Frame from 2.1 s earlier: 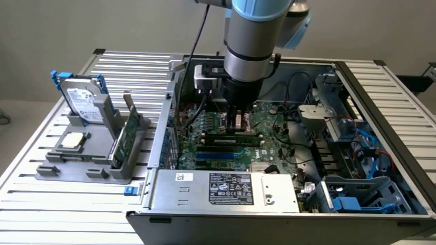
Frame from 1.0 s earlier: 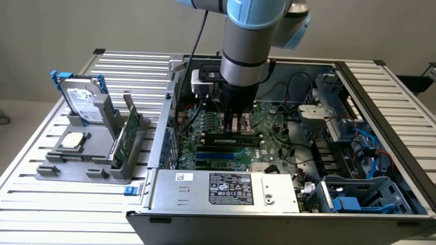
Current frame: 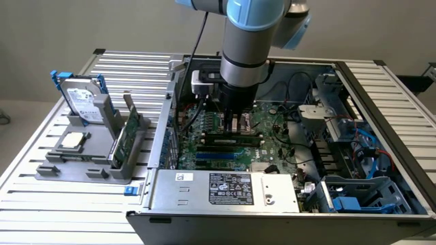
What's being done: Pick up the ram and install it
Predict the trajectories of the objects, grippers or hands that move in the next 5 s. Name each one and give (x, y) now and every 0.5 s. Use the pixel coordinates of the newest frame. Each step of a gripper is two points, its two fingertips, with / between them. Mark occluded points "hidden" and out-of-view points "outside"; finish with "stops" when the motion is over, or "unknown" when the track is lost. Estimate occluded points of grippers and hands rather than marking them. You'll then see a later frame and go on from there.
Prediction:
gripper: (227, 135)/(227, 135) (227, 135)/(227, 135) (227, 136)/(227, 136) (227, 135)/(227, 135) (228, 130)/(228, 130) (233, 128)/(233, 128) (238, 126)/(238, 126) stops

